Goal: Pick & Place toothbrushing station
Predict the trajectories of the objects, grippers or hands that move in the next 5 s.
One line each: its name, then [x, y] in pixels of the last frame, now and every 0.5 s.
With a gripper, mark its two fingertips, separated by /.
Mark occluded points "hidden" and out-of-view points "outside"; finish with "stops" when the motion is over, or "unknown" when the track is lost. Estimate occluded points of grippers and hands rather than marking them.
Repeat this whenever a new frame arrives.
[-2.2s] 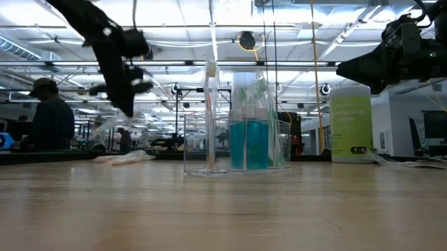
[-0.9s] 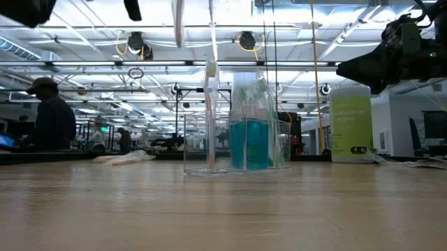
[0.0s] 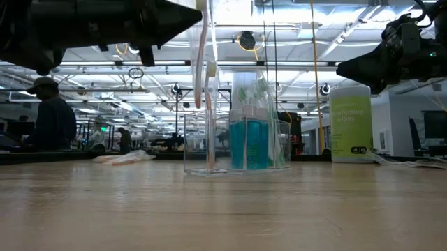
wrapped orange toothbrush: [201, 50] [204, 86] [208, 104] [211, 112] [220, 113] [234, 114] stops
robot's left gripper: [200, 14]/[200, 14] [208, 49]/[208, 49] [216, 71]/[216, 71] [216, 78]/[216, 77] [214, 81]/[218, 73] [207, 38]/[213, 22] [170, 47]/[182, 39] [156, 88]/[169, 86] [137, 143]/[152, 144] [133, 164]/[148, 165] [138, 167]/[143, 168]

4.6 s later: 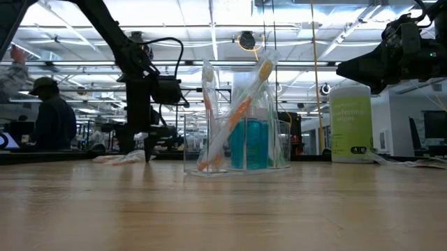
wrapped orange toothbrush: [130, 158] [132, 158] [136, 154] [163, 82] [180, 33] [196, 0] [211, 23] [212, 48] [209, 74] [215, 96] [216, 104]
robot's left gripper: [132, 165]/[147, 167] [140, 168]/[142, 168] [152, 156]/[152, 156] [182, 75]/[183, 75] [202, 3]/[202, 2] outside outside [221, 4]/[221, 4] [215, 28]/[215, 28] [223, 58]/[223, 58] [224, 74]/[224, 73]

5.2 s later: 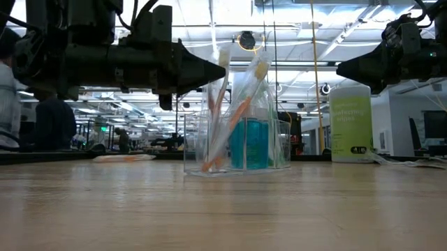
wrapped orange toothbrush: [124, 158] [124, 158] [124, 158] [124, 158] [124, 158] [124, 158] [124, 158] [124, 158] [124, 158] [147, 116] [172, 56]
robot's left gripper: [224, 71]/[224, 70] [221, 77]/[225, 68] [218, 48]/[223, 29] [189, 33]/[199, 20] [146, 84]/[160, 82] [135, 126]/[149, 127] [130, 155]/[144, 155] [138, 161]/[148, 161] [142, 163]/[144, 163] [172, 118]/[172, 117] [200, 33]/[200, 32]

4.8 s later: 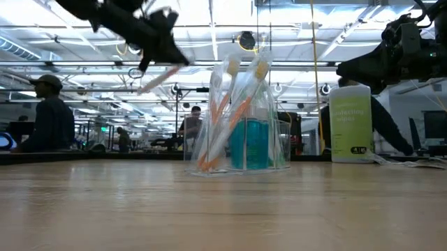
wrapped orange toothbrush: [166, 75] [180, 26] [190, 14] [201, 2] [200, 17] [218, 48] [223, 81] [221, 99] [218, 109] [219, 104] [221, 100]
robot's left gripper: [189, 65]/[190, 64] [203, 2]/[203, 1] outside outside outside outside [238, 41]/[238, 40] [240, 61]/[240, 60] [238, 74]/[239, 72] [238, 72]/[239, 68] [236, 71]/[242, 54]

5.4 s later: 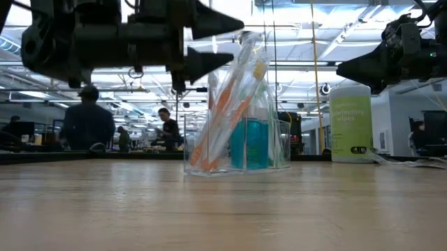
robot's left gripper: [233, 55]/[241, 24] [197, 21]/outside outside [126, 40]/[113, 24] [113, 42]/[97, 24] [117, 61]/[103, 44] [118, 71]/[106, 58] stops

